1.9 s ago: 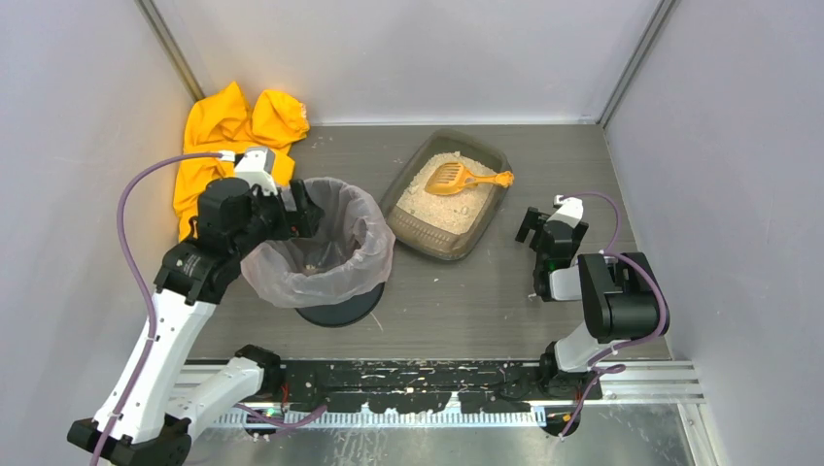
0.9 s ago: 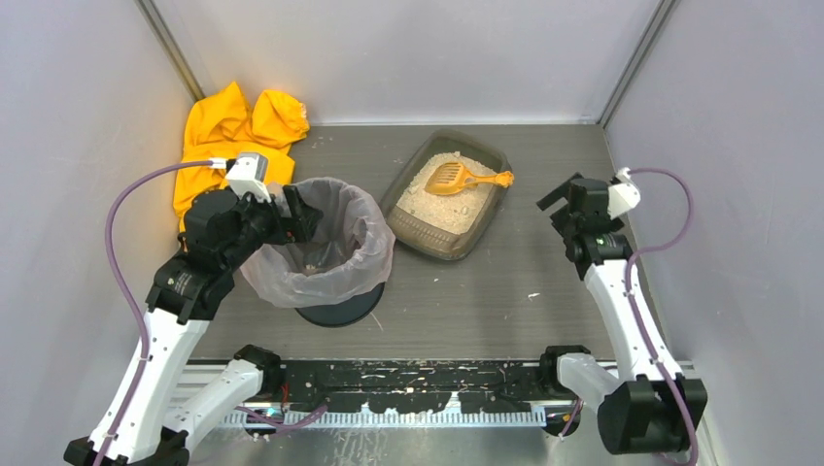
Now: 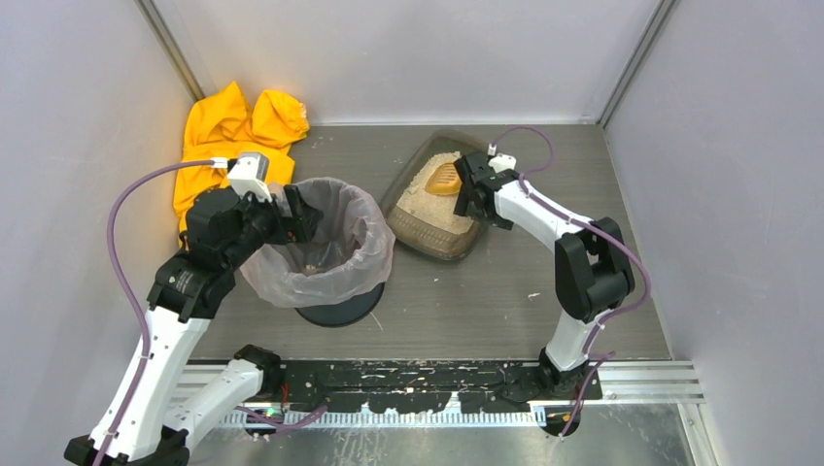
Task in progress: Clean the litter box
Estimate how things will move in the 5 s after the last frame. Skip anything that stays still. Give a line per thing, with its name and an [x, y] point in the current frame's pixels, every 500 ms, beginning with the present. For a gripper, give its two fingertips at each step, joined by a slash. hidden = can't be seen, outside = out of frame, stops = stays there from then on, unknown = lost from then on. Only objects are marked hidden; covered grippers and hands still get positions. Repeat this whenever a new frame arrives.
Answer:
orange slotted litter scoop: [461, 179] [463, 183] [481, 194] stops
dark litter box with beige litter: [447, 194] [449, 202] [468, 215] stops
black bin with plastic liner: [319, 248] [319, 248] [319, 248] [319, 248] [319, 248] [319, 248] [319, 246] [330, 223] [341, 208] stops
robot's left gripper: [284, 208]/[321, 210] [284, 209]/[321, 211] [287, 210]/[323, 212] [274, 202]/[308, 195] [323, 211]/[358, 204] [360, 216]/[394, 213] [369, 212]/[372, 212] [376, 200]/[378, 200] [373, 186]/[414, 193] [337, 197]/[384, 199] [412, 204]/[455, 216]
robot's right gripper: [470, 215]/[504, 224] [491, 229]/[503, 232] [512, 238]/[542, 248] [513, 221]/[547, 236] [511, 220]/[545, 233] [509, 221]/[543, 234] [505, 223]/[539, 235] [505, 224]/[539, 236] [508, 223]/[540, 236] [506, 196]/[536, 211] [517, 187]/[541, 202]

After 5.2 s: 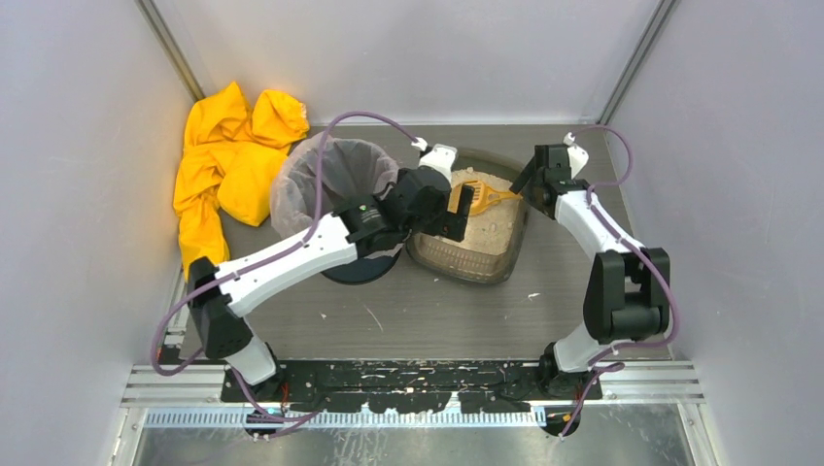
dark litter box with beige litter: [469, 215] [469, 215] [469, 215] [469, 215] [472, 215] [478, 218] [484, 221] stops
robot's left gripper: [424, 207]/[465, 220] [430, 214]/[469, 228] [429, 232]/[465, 244] [460, 249]/[494, 260] [453, 260]/[488, 274] [437, 249]/[474, 264] [417, 245]/[455, 259] [410, 246]/[448, 260] [401, 245]/[439, 259] stops
robot's right gripper: [519, 190]/[542, 206] [513, 187]/[536, 203] [498, 212]/[528, 226] [502, 230]/[533, 243] [504, 249]/[528, 258] [519, 250]/[532, 256] [524, 239]/[552, 257] [521, 186]/[544, 200] [528, 182]/[546, 194] [530, 176]/[535, 180] [526, 179]/[531, 182]

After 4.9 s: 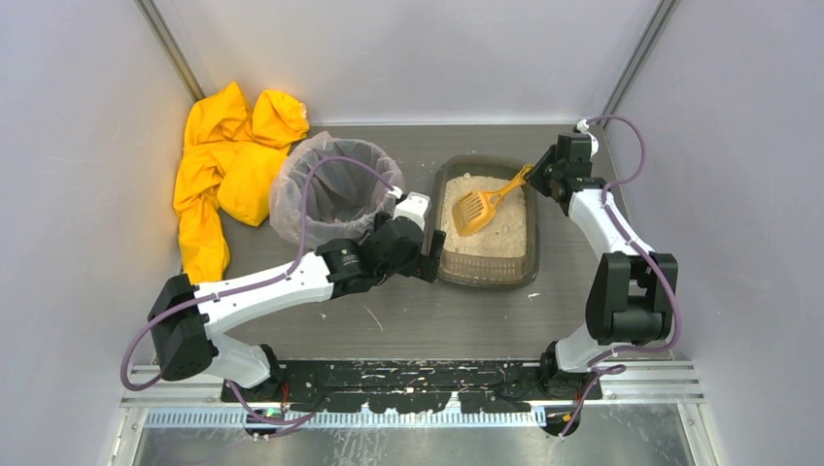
orange slotted litter scoop: [485, 205] [489, 209] [489, 214] [490, 217] [488, 222] [481, 230] [477, 236] [472, 228] stops
robot's left gripper: [400, 247]/[438, 260] [421, 228]/[459, 242] [458, 197]/[488, 220] [487, 200]/[510, 229] [497, 189]/[515, 214] [504, 205]/[507, 209] [492, 208]/[497, 213] [492, 206]/[497, 211] [492, 204]/[497, 209] [490, 202]/[495, 207] [485, 204]/[490, 209]
robot's right gripper: [527, 177]/[532, 181] [532, 178]/[537, 182] [530, 180]/[535, 184] [531, 180]/[536, 184] [526, 185]/[531, 188] [523, 185]/[534, 193] [518, 172]/[539, 189] [507, 175]/[529, 190] [500, 189]/[526, 205] [510, 203]/[510, 203] [497, 194]/[524, 211]

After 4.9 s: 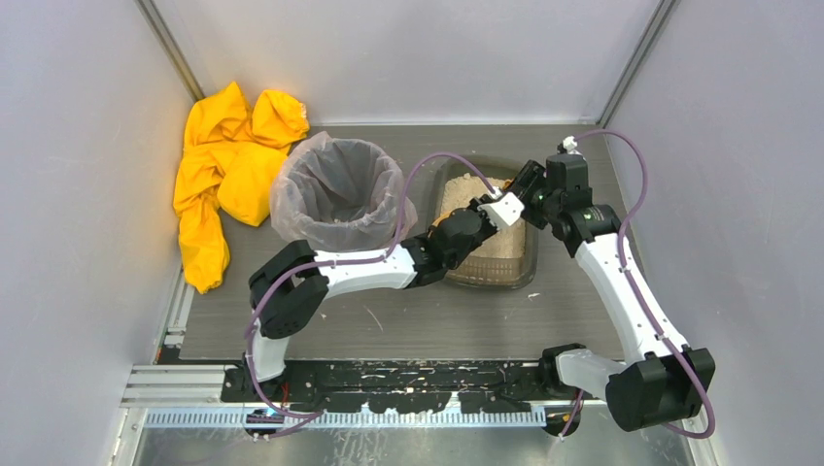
orange slotted litter scoop: [466, 225] [465, 228] [465, 229] [469, 230] [476, 216] [481, 208] [473, 216] [467, 224] [468, 227] [474, 229] [477, 227]
robot's left gripper: [486, 203]/[491, 208] [484, 207]/[489, 212] [484, 207]/[489, 212] [465, 192]/[493, 221] [447, 161]/[483, 195] [422, 158]/[449, 185] [437, 177]/[449, 205] [441, 202]/[442, 222] [450, 231]/[447, 239] [466, 256]/[465, 256] [473, 249]/[473, 250]
robot's right gripper: [499, 197]/[519, 209] [498, 186]/[519, 202] [498, 188]/[511, 198] [497, 187]/[510, 197] [515, 168]/[528, 177] [521, 158]/[534, 161] [505, 163]/[514, 160] [501, 170]/[507, 164] [501, 170]/[506, 163] [499, 173]/[504, 165] [504, 160]/[518, 159]

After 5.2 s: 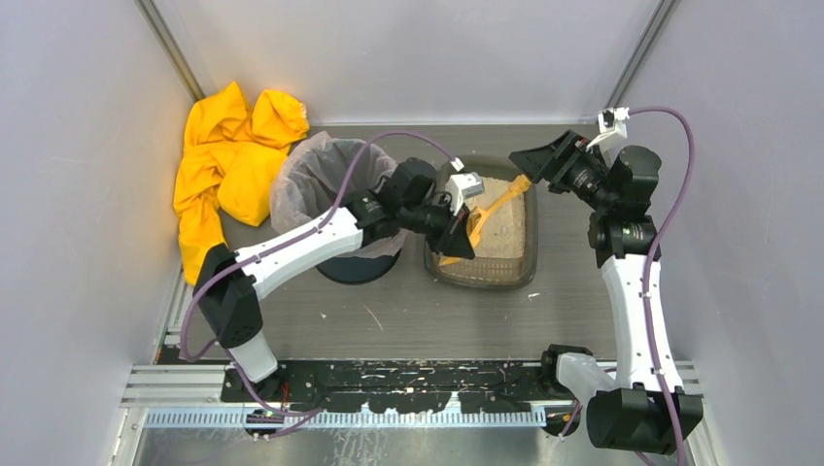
orange slotted litter scoop: [478, 225] [476, 230] [469, 230] [467, 233] [465, 235] [469, 233] [486, 223] [496, 202] [494, 187] [492, 185] [488, 195]
robot's left gripper: [473, 254]/[474, 255] [466, 263]/[467, 264] [463, 257]/[464, 259] [466, 263]/[466, 264] [467, 265]/[468, 267] [465, 262]/[468, 268] [439, 234]/[451, 250] [400, 182]/[434, 205] [347, 112]/[387, 121] [355, 156]/[390, 156] [365, 144]/[396, 142]
robot's right gripper: [513, 154]/[531, 160] [510, 178]/[529, 186] [493, 211]/[513, 216] [495, 214]/[500, 215] [495, 216]/[501, 217] [501, 213]/[507, 214] [514, 199]/[521, 201] [516, 184]/[523, 187] [512, 151]/[519, 154] [507, 164]/[514, 166] [500, 176]/[506, 178]

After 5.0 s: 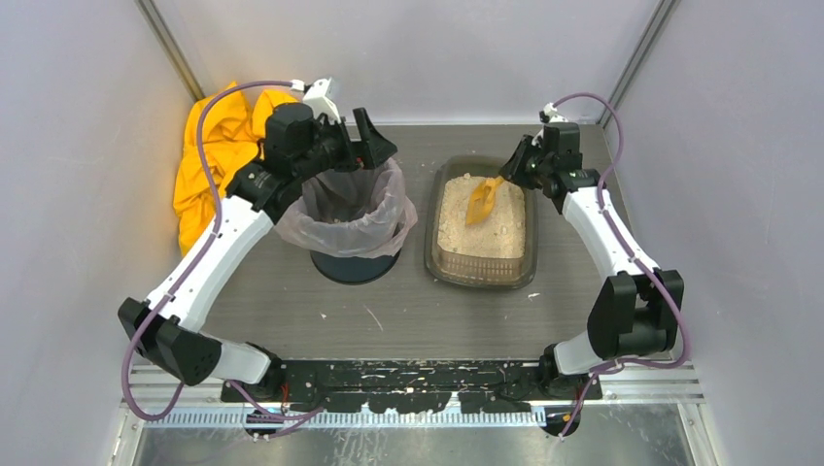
orange slotted litter scoop: [488, 194] [482, 202] [480, 205] [479, 208] [480, 201] [488, 191] [493, 180] [492, 177] [489, 175] [463, 149] [434, 133]
small beige litter clump: hidden hidden hidden [457, 212] [456, 206] [465, 189] [471, 177] [479, 173] [478, 177] [450, 152] [421, 135]
robot's left gripper: [363, 148]/[395, 146] [373, 115]/[404, 120] [375, 135]/[404, 140] [375, 136]/[403, 142] [377, 139]/[404, 144] [377, 140]/[404, 145] [378, 140]/[404, 146] [379, 140]/[404, 147] [381, 138]/[406, 144] [365, 129]/[393, 130] [304, 127]/[333, 118]
robot's right gripper: [501, 172]/[507, 174] [494, 178]/[500, 179] [488, 185]/[493, 187] [501, 188]/[504, 192] [509, 188]/[511, 192] [530, 182]/[529, 186] [536, 176]/[534, 180] [542, 173]/[540, 176] [534, 171]/[532, 175] [527, 128]/[527, 132] [467, 108]/[468, 112]

